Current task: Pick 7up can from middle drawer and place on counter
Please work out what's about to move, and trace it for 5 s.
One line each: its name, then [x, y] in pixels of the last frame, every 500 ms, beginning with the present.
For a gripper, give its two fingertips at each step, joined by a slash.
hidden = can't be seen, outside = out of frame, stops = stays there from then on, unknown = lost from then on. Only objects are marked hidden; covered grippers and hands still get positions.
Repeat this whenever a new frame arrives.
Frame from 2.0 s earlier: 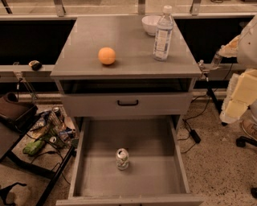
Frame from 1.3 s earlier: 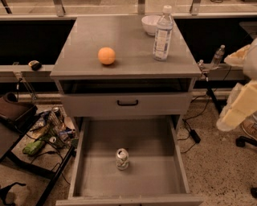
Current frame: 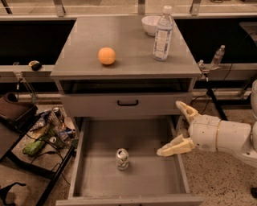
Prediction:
7up can: [122, 159] [122, 159] [122, 159] [122, 159] [122, 159] [122, 159] [122, 159] [121, 159] [119, 158] [125, 144] [135, 112]
robot gripper: [177, 103]/[158, 153] [173, 104]/[154, 153] [162, 108]/[145, 152] [150, 118]/[138, 159] [143, 131]/[133, 169] [138, 134]/[127, 172] [127, 139]/[118, 175] [118, 145]/[112, 168] [113, 147]/[110, 162] [119, 133]/[116, 147] [127, 98]/[125, 114]

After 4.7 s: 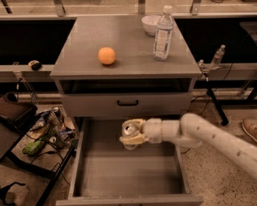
7up can: [130, 137] [138, 100] [142, 84] [138, 68] [122, 34] [117, 15] [114, 7] [112, 6] [110, 8] [98, 10] [86, 12]
robot gripper: [122, 125]/[120, 139] [129, 85]/[127, 102] [133, 68]/[131, 85] [130, 52]/[127, 68] [114, 16]/[108, 30] [111, 4]/[104, 9] [109, 0]/[101, 1] [108, 0]/[100, 1] [106, 0]/[97, 1] [95, 0]/[86, 1] [84, 0]/[74, 2]

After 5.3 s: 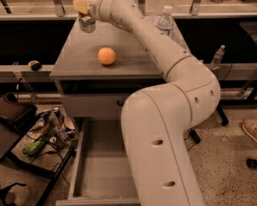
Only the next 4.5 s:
7up can: [86, 17] [90, 20] [90, 24] [87, 26] [88, 26] [88, 27] stops
robot gripper: [84, 0]/[73, 4] [88, 6]/[77, 9] [88, 10]/[77, 13] [84, 13]/[74, 17] [85, 12]/[75, 17] [91, 11]/[71, 17] [96, 10]/[67, 18] [100, 8]/[69, 16] [106, 3]/[79, 8] [110, 0]/[86, 3]

